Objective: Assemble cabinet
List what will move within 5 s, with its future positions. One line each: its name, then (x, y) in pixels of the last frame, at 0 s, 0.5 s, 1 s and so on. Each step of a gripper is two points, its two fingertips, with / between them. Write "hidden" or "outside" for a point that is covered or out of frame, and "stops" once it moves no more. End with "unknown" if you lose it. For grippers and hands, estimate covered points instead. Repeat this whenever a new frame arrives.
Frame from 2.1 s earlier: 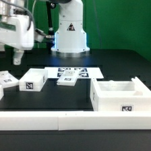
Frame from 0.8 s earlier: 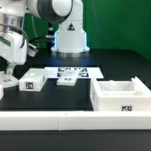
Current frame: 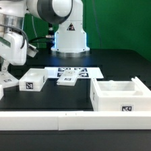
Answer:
white cabinet door panel: (5, 79) (5, 79) (5, 79) (5, 79) (5, 79) (5, 79) (6, 78) (15, 70) (53, 65) (57, 67) (76, 65)
gripper: (2, 69)/(2, 70) (2, 68)/(2, 68) (0, 64)/(7, 67) outside/(11, 69) (0, 72)/(13, 78) (3, 73)/(10, 77) (6, 74)/(7, 75) (13, 61)/(13, 62) (52, 60)/(53, 60) (55, 61)/(55, 61) (80, 60)/(80, 61)

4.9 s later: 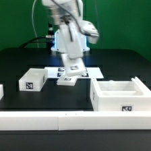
white cabinet door panel: (73, 65) (87, 66) (99, 64) (107, 62) (106, 63) (104, 66) (109, 68) (117, 67) (120, 68) (114, 70) (115, 71)
gripper: (73, 59)/(73, 60) (94, 60)/(94, 61) (100, 56)/(100, 58) (108, 57)/(109, 58) (108, 58)/(108, 59) (105, 61)/(105, 62) (114, 63)/(114, 64) (118, 62)/(118, 63) (121, 63)/(122, 64) (116, 65)/(117, 65) (116, 66)/(117, 66)

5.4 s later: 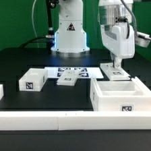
white cabinet door panel: (115, 72) (117, 72) (119, 72) (119, 73) (122, 75) (123, 77) (125, 81) (127, 83) (130, 86) (132, 88) (131, 88)
gripper: (116, 67)/(117, 67) (119, 67)/(119, 67) (121, 67)/(121, 68) (120, 68)/(121, 68) (125, 71)/(125, 71) (125, 71)/(126, 72) (128, 76)/(129, 77) (129, 78)/(129, 78) (134, 82)/(135, 83) (135, 84)/(136, 84) (133, 82)/(137, 86)

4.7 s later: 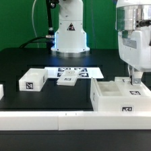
gripper: (135, 84)/(135, 84) (130, 78)/(138, 83) (126, 62)/(135, 66) (108, 61)/(116, 65) (95, 61)/(107, 65) (86, 63)/(105, 66) (83, 63)/(103, 66) (67, 64)/(96, 66) (64, 67)/(93, 68) (66, 70)/(93, 70) (69, 70)/(87, 65)

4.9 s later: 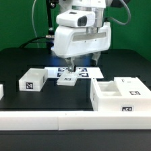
white cabinet door panel: (68, 78) (68, 78) (68, 78) (68, 78) (68, 78) (68, 78) (84, 73) (94, 70) (97, 71) (99, 72) (100, 72)
gripper: (73, 71)/(91, 66) (70, 71)/(81, 64) (68, 70)/(75, 63) (59, 73)/(64, 66) (66, 79)/(71, 71) (67, 77)/(70, 73) (84, 72)/(84, 71) (94, 66)/(94, 66) (101, 66)/(100, 66) (100, 67)/(100, 67) (101, 67)/(101, 67)

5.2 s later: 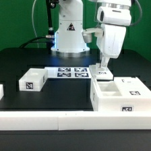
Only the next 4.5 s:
white cabinet door panel: (131, 88) (130, 87) (131, 87) (130, 87) (129, 88) (130, 87) (130, 87) (129, 87) (128, 87) (127, 88)
white cabinet door panel: (101, 72) (101, 74) (101, 75) (102, 77) (103, 78) (104, 79) (106, 81) (106, 84) (106, 87) (105, 88)
white cabinet body: (122, 97) (121, 97) (121, 97) (121, 97) (120, 97) (120, 96) (120, 95) (119, 96) (118, 96) (118, 97)
gripper: (103, 67)/(103, 67) (103, 69)/(103, 69) (104, 70)/(104, 70) (104, 72)/(104, 71) (104, 73)/(104, 72) (104, 73)/(104, 72) (111, 80)/(110, 79) (109, 82)/(108, 81) (108, 84)/(107, 83) (107, 86)/(105, 81)

